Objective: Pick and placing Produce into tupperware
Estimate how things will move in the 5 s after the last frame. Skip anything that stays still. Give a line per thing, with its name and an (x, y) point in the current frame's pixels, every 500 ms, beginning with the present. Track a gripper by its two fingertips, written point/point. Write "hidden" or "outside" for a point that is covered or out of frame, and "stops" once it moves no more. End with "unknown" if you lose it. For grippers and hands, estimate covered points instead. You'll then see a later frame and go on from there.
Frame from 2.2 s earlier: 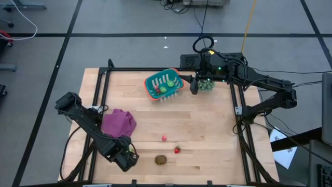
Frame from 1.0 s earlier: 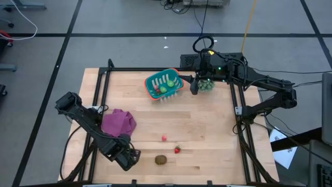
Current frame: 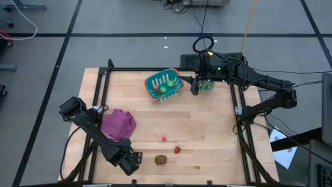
green leafy vegetable: hidden hidden hidden hidden (132, 147) (135, 145) (139, 141) (144, 132) (149, 123) (147, 98) (155, 77)
robot's left gripper: (123, 158)/(135, 159) (123, 154)/(134, 155) (123, 156)/(134, 156) (124, 156)/(134, 156) (127, 155)/(135, 154) (132, 151)/(139, 151) (136, 148)/(142, 148) (141, 145)/(147, 146) (147, 130)/(153, 132) (141, 101)/(148, 102) (151, 79)/(157, 80)
robot's right gripper: (179, 76)/(181, 69) (180, 77)/(181, 70) (180, 77)/(182, 70) (180, 78)/(182, 71) (180, 78)/(182, 71) (180, 78)/(182, 71) (180, 78)/(182, 71) (180, 78)/(182, 71) (180, 78)/(182, 71) (177, 72)/(179, 65) (176, 67)/(179, 59)

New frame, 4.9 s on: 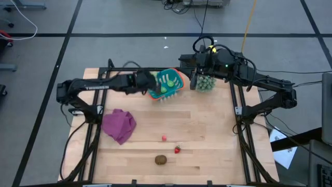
green leafy vegetable: (154, 77) (160, 78) (161, 79) (162, 80) (164, 80) (165, 80) (168, 82) (171, 85) (173, 87) stops
robot's left gripper: (149, 82)/(156, 83) (156, 82)/(162, 83) (154, 84)/(160, 85) (157, 86)/(162, 87) (158, 86)/(164, 88) (162, 85)/(167, 87) (162, 84)/(169, 87) (159, 78)/(166, 82) (142, 112)/(149, 117) (140, 135)/(147, 141) (140, 131)/(147, 138)
robot's right gripper: (176, 67)/(179, 59) (176, 68)/(179, 60) (176, 67)/(179, 60) (176, 67)/(179, 60) (176, 68)/(179, 60) (176, 68)/(179, 60) (176, 68)/(179, 60) (176, 67)/(179, 60) (177, 93)/(176, 86) (184, 138)/(181, 131) (179, 148)/(177, 142)

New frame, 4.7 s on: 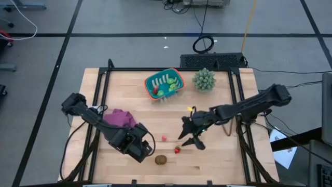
robot's left gripper: (140, 135)/(147, 141) (141, 129)/(148, 136) (142, 126)/(149, 133) (142, 127)/(148, 134) (137, 126)/(144, 133) (130, 122)/(137, 128) stops
robot's right gripper: (181, 145)/(179, 139) (183, 151)/(181, 145) (183, 152)/(181, 145) (182, 152)/(179, 145) (179, 154)/(176, 146) (178, 154)/(175, 146) (176, 154)/(174, 145) (176, 153)/(174, 145) (176, 152)/(174, 146) stops

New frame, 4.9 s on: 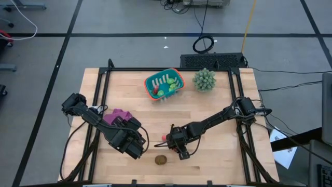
red strawberry: (176, 148) (173, 135) (169, 123) (167, 94) (164, 75) (162, 76) (165, 83) (168, 85) (168, 85) (165, 90) (164, 90)
robot's right gripper: (175, 150)/(174, 145) (173, 149)/(172, 144) (170, 133)/(169, 127) (166, 97)/(166, 92) (164, 72)/(166, 67) (160, 78)/(162, 75) (164, 85)/(166, 81) (167, 87)/(168, 83) (167, 88)/(169, 84) (167, 87)/(169, 82) (161, 82)/(162, 76)

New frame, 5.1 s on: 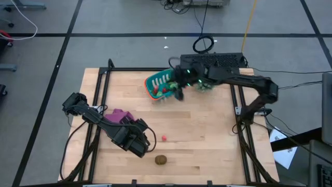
robot's left gripper: (138, 125)/(144, 132) (154, 135)/(158, 144) (160, 130)/(164, 137) (162, 133)/(165, 140) (164, 133)/(167, 140) (164, 133)/(166, 138) (165, 133)/(167, 137) (161, 103)/(164, 107) (160, 82)/(162, 84) (159, 79)/(163, 82) (154, 75)/(160, 80)
robot's right gripper: (164, 89)/(165, 82) (184, 122)/(182, 114) (183, 122)/(179, 113) stops

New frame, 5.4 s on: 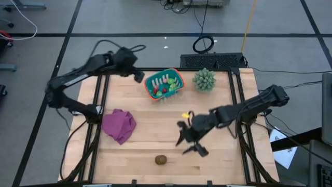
robot's left gripper: (136, 67)/(144, 72) (130, 81)/(137, 87) (131, 84)/(137, 91) stops
robot's right gripper: (181, 153)/(176, 145) (175, 172)/(169, 164) (166, 159)/(162, 151) (166, 162)/(161, 155) (162, 161)/(157, 153) (160, 164)/(156, 153) (160, 169)/(156, 158) (160, 165)/(157, 155) (161, 166)/(158, 156) (162, 166)/(159, 156) (163, 165)/(161, 156)

